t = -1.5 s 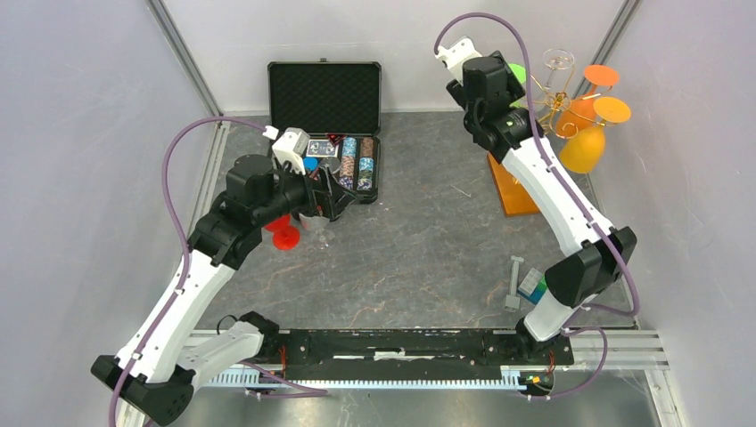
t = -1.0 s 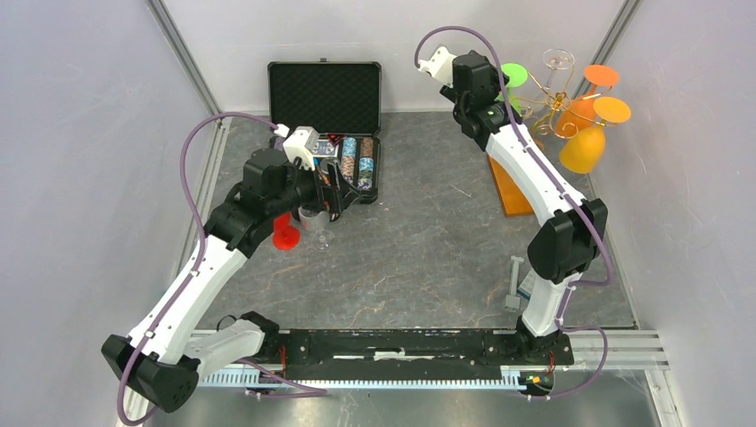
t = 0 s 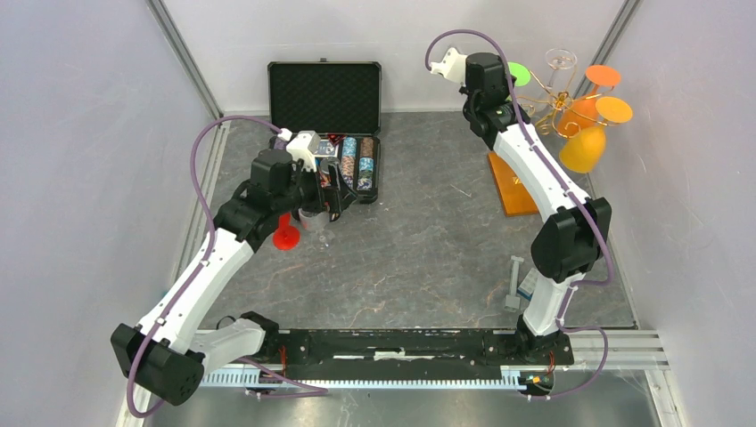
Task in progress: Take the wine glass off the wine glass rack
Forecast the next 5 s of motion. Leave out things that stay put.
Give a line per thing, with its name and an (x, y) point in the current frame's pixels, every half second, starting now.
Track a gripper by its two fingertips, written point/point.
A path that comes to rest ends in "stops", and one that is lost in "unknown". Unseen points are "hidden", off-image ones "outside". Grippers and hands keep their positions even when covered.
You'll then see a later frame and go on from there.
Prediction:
green wine glass: (507, 98) (506, 99) (505, 100) (508, 93) (514, 86) (525, 88) (518, 99) (481, 103) (419, 112) (390, 145) (378, 161)
robot's left gripper: (327, 192)/(356, 195) (326, 194)/(355, 196) (326, 193)/(354, 195) (327, 194)/(355, 196) (326, 194)/(354, 196) (326, 194)/(354, 196) (329, 196)/(356, 198) (329, 195)/(356, 197) (325, 180)/(350, 180) (338, 168)/(352, 163) (346, 165)/(353, 158)
robot's right gripper: (511, 76)/(511, 76) (505, 82)/(506, 80) (504, 80)/(504, 80) (507, 75)/(507, 75) (512, 62)/(512, 62) (526, 63)/(526, 63) (519, 72)/(519, 72) (489, 80)/(489, 80) (465, 87)/(465, 87) (432, 132)/(432, 132) (417, 143)/(417, 143)

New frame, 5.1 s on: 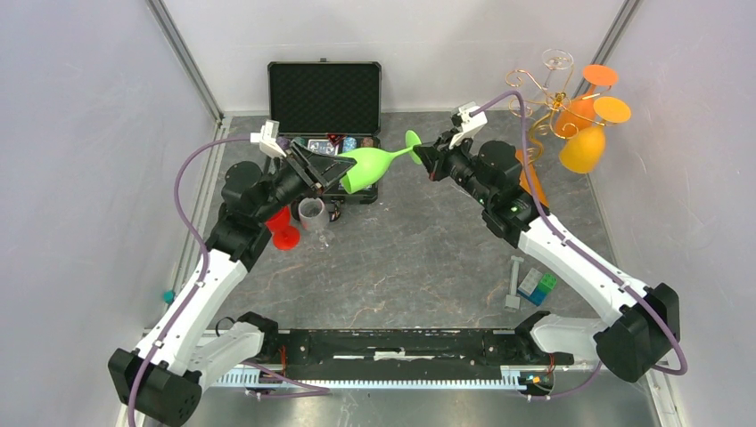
green wine glass: (377, 164) (371, 182) (365, 200) (357, 222) stops
robot's left gripper: (349, 166)/(354, 160) (355, 166)/(355, 166) (367, 189)/(367, 189) (366, 225)/(366, 225) (367, 220)/(369, 221) (356, 203)/(381, 211) (341, 162)/(377, 173) (337, 173)/(371, 186) (330, 169)/(365, 183) (328, 170)/(363, 183) (323, 171)/(358, 183)
robot's right gripper: (415, 147)/(415, 147) (410, 153)/(413, 152) (436, 162)/(451, 154) (469, 169)/(486, 163) (484, 179)/(504, 172) (478, 193)/(517, 178) (498, 128)/(548, 117) (582, 103)/(627, 108) (635, 108)/(669, 137) (618, 115)/(633, 142) (629, 107)/(641, 130)

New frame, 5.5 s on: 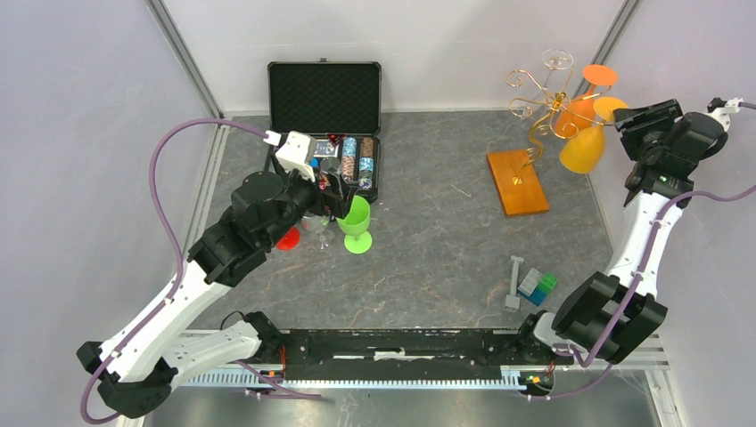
yellow wine glass: (591, 138) (600, 134) (609, 131) (609, 135) (600, 136) (599, 127) (619, 124) (630, 143) (595, 178) (543, 191) (494, 173)
robot's left gripper: (320, 170)/(356, 182) (319, 170)/(355, 182) (319, 170)/(355, 182) (319, 170)/(355, 182) (319, 170)/(355, 182) (321, 170)/(357, 183) (322, 171)/(358, 183) (322, 171)/(358, 183) (324, 171)/(358, 185) (349, 175)/(380, 192) (381, 182)/(407, 192)
robot's right gripper: (619, 112)/(626, 127) (626, 111)/(627, 114) (632, 106)/(632, 106) (639, 109)/(639, 109) (626, 115)/(626, 115) (620, 106)/(620, 106) (645, 101)/(645, 101) (660, 119)/(660, 119) (624, 167)/(624, 167) (551, 183)/(551, 183) (519, 158)/(519, 158)

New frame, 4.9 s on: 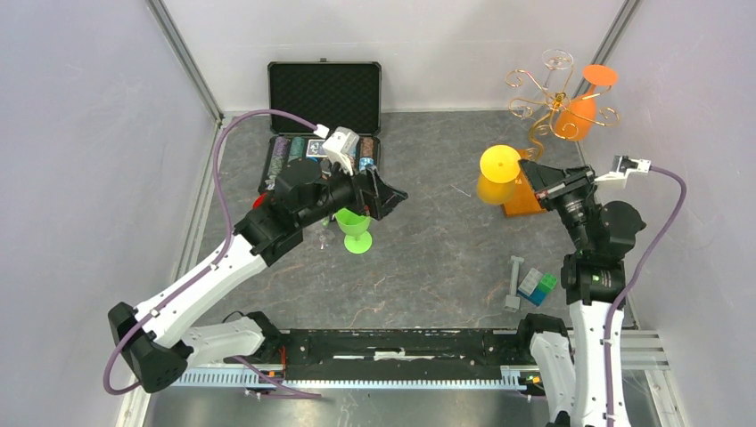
yellow wine glass: (497, 176) (468, 151) (471, 150) (460, 155) (443, 162) (436, 170) (422, 185) (410, 214) (402, 219) stops
robot's left gripper: (379, 183)/(406, 193) (406, 154)/(414, 141) (443, 164)/(431, 143) (443, 159)/(431, 145) (431, 149)/(427, 146) (428, 156)/(428, 156) (429, 179)/(429, 179) (425, 227)/(425, 227) (415, 226)/(416, 227) (403, 216)/(418, 226) (393, 185)/(425, 205)
robot's right gripper: (521, 160)/(521, 160) (507, 136)/(507, 136) (514, 136)/(514, 136) (509, 140)/(509, 140) (504, 151)/(504, 151) (510, 145)/(510, 145) (527, 142)/(540, 153) (532, 154)/(552, 165) (530, 158)/(552, 168) (528, 147)/(556, 157) (549, 79)/(592, 82)

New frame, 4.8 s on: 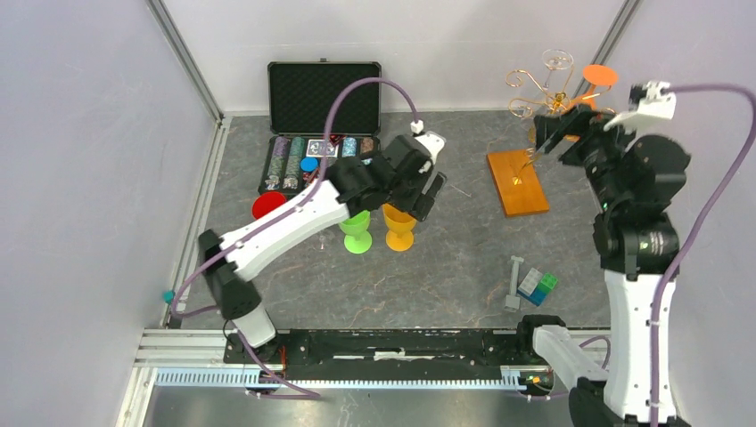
orange wine glass: (582, 105) (582, 105) (582, 105) (582, 105) (582, 105) (577, 105) (568, 96) (577, 99) (590, 101) (600, 103) (616, 102)
gold wire rack with wooden base: (543, 134) (543, 134) (543, 134) (543, 134) (543, 134) (543, 134) (543, 134) (547, 136) (552, 138) (556, 140) (559, 142)
robot's left gripper: (399, 190)/(427, 207) (374, 179)/(405, 201) (401, 190)/(429, 213) (400, 191)/(427, 210) (396, 190)/(422, 203) (397, 191)/(422, 202) (397, 191)/(422, 202) (396, 191)/(421, 202) (396, 191)/(421, 202) (369, 197)/(395, 206) (343, 201)/(373, 210)
robot's right gripper: (539, 115)/(577, 121) (553, 62)/(585, 59) (566, 65)/(591, 57) (604, 84)/(636, 78) (582, 79)/(612, 71) (585, 75)/(598, 71) (600, 65)/(600, 65) (600, 72)/(600, 72) (610, 75)/(610, 75) (618, 82)/(618, 82) (633, 75)/(633, 75)

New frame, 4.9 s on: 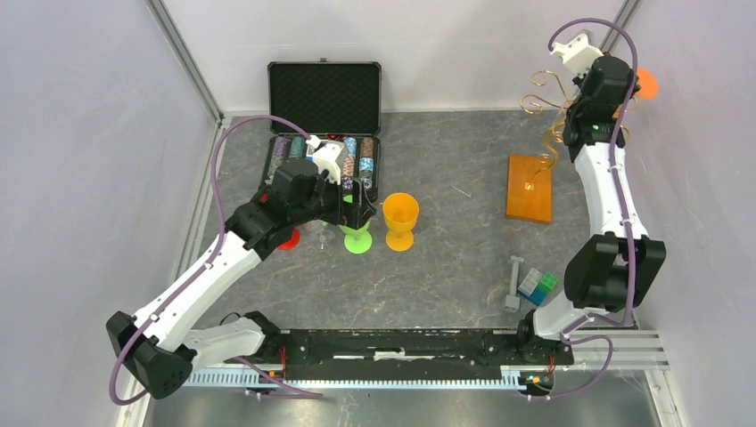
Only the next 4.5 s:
robot's right gripper: (634, 75)/(634, 75) (630, 81)/(630, 81) (640, 81)/(640, 81) (636, 87)/(636, 87) (620, 74)/(620, 74) (631, 76)/(631, 76) (643, 87)/(643, 87) (640, 86)/(640, 86) (617, 79)/(617, 79) (625, 66)/(625, 66)

